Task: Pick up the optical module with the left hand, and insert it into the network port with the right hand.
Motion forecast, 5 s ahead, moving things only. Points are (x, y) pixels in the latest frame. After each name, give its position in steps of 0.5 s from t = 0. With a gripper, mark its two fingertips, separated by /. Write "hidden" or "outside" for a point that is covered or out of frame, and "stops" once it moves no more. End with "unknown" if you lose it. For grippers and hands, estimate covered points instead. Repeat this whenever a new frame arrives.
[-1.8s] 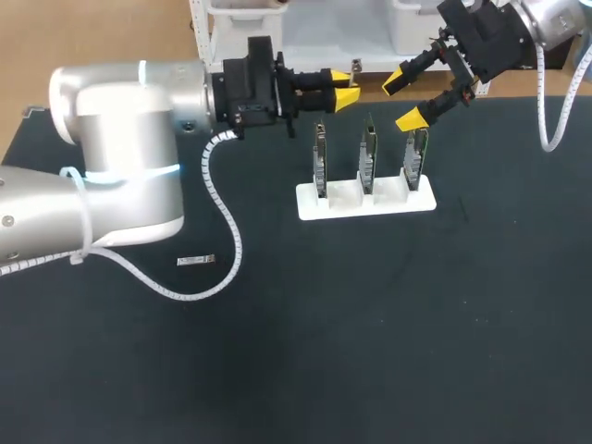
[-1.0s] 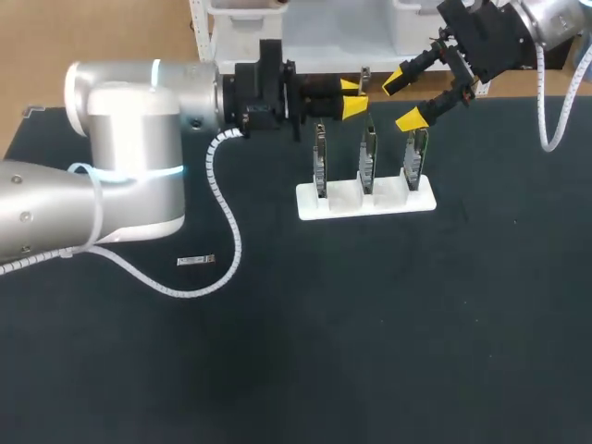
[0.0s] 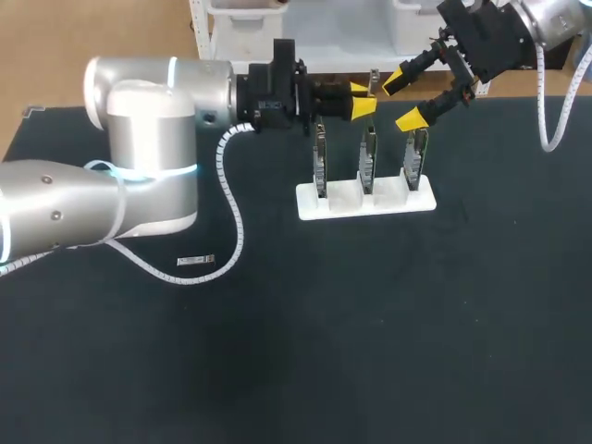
robot's left gripper: (373, 97)/(374, 102) (374, 99)/(375, 104) (376, 100)/(377, 105) (376, 100)/(377, 105) (376, 100)/(377, 105) (376, 100)/(377, 105) (376, 100)/(377, 105) (376, 100)/(377, 105) (376, 100)/(377, 105) (374, 91)/(379, 114) (370, 81)/(377, 119)
robot's right gripper: (399, 124)/(386, 91) (399, 124)/(386, 91) (399, 124)/(386, 91) (399, 124)/(386, 91) (393, 106)/(383, 72) (385, 94)/(373, 62) (381, 93)/(368, 61) (378, 98)/(366, 66) (373, 88)/(370, 77) stops

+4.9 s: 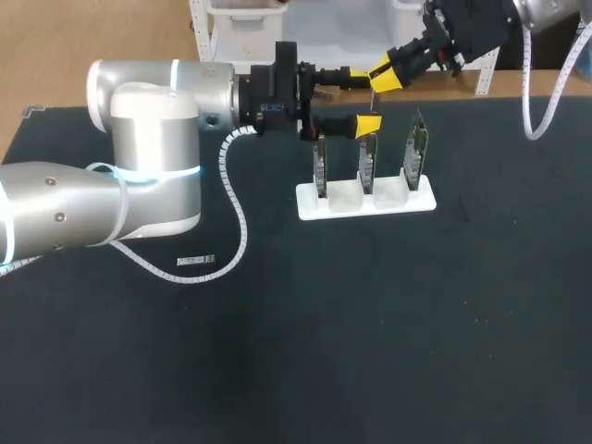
robot's left gripper: (371, 82)/(378, 120) (351, 76)/(359, 115) (341, 88)/(349, 126) (344, 84)/(351, 121) (343, 88)/(350, 124) (343, 94)/(350, 129) stops
robot's right gripper: (373, 84)/(371, 79) (376, 86)/(374, 80) (374, 89)/(372, 83) (374, 89)/(372, 84) (374, 91)/(372, 85) (375, 91)/(373, 85) (376, 90)/(374, 85) (376, 93)/(374, 87) (374, 90)/(372, 85) (372, 92)/(370, 87) (373, 99)/(371, 94)

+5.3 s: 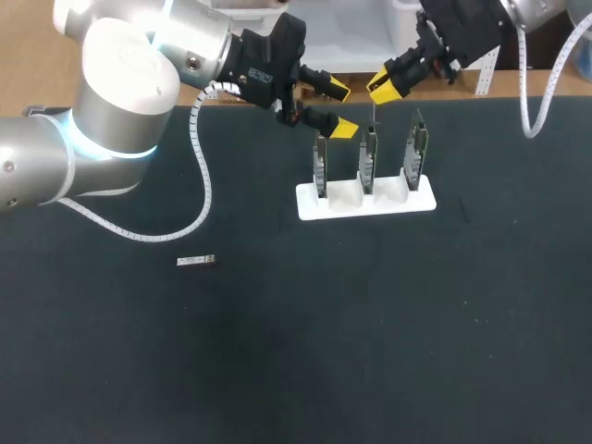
silver optical module: (375, 108) (373, 113) (370, 117) (370, 118) (370, 119) (371, 125) (371, 129) stops
robot's right gripper: (373, 97)/(371, 91) (371, 102)/(369, 97) (368, 105)/(366, 100) (367, 105)/(365, 100) (368, 107)/(366, 102) (369, 113)/(367, 108) (370, 116)/(368, 111) (381, 112)/(373, 86) (395, 111)/(389, 90) (384, 103)/(384, 102) (369, 106)/(369, 106)

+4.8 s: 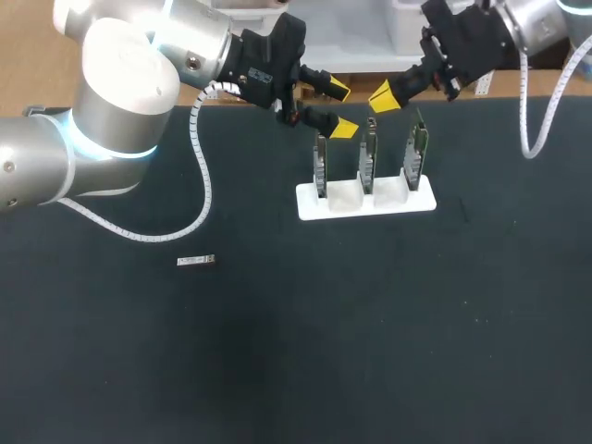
robot's right gripper: (373, 104)/(373, 104) (367, 108)/(367, 108) (367, 116)/(367, 116) (368, 119)/(368, 119) (369, 123)/(368, 122) (372, 103)/(372, 103) (439, 93)/(439, 92) (457, 104)/(457, 104) (454, 106)/(454, 106) (450, 104)/(449, 102) (456, 114)/(443, 93)

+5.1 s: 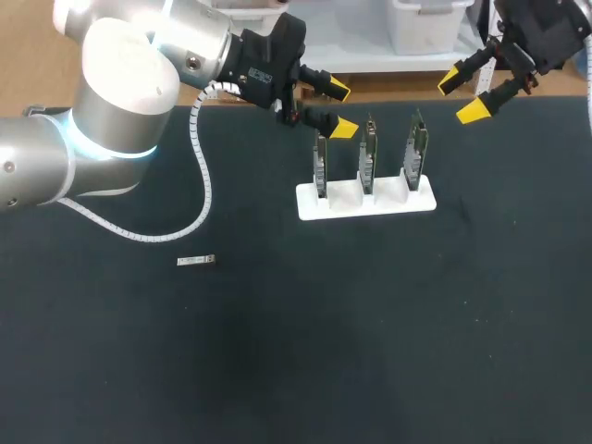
robot's left gripper: (346, 96)/(352, 130) (337, 72)/(345, 111) (296, 109)/(310, 153) (241, 153)/(258, 200) (203, 186)/(211, 228) (205, 184)/(213, 225) (225, 177)/(223, 226) (185, 206)/(188, 257) (187, 215)/(188, 263) (185, 226)/(189, 275) (181, 233)/(185, 281)

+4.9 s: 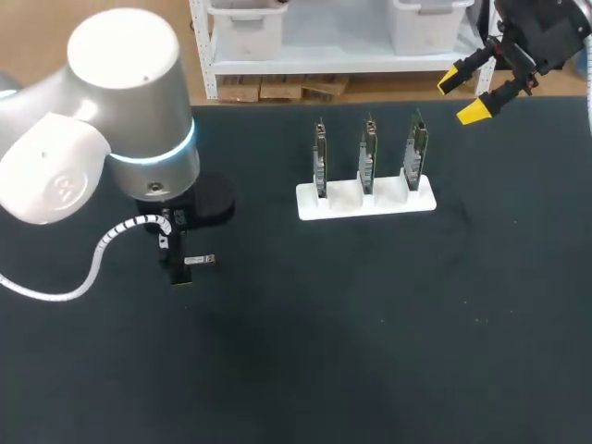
silver optical module: (196, 261) (196, 261) (196, 261) (196, 261) (196, 261) (196, 261) (196, 261) (197, 265) (200, 247) (181, 226) (197, 186)
robot's left gripper: (180, 231)/(184, 280) (185, 239)/(189, 286) (186, 245)/(189, 292) (186, 248)/(188, 293) (183, 247)/(186, 292) (182, 248)/(186, 293) (183, 249)/(186, 293) (184, 265)/(184, 277) (189, 260)/(190, 266) (166, 228)/(168, 234) (173, 212)/(175, 219)

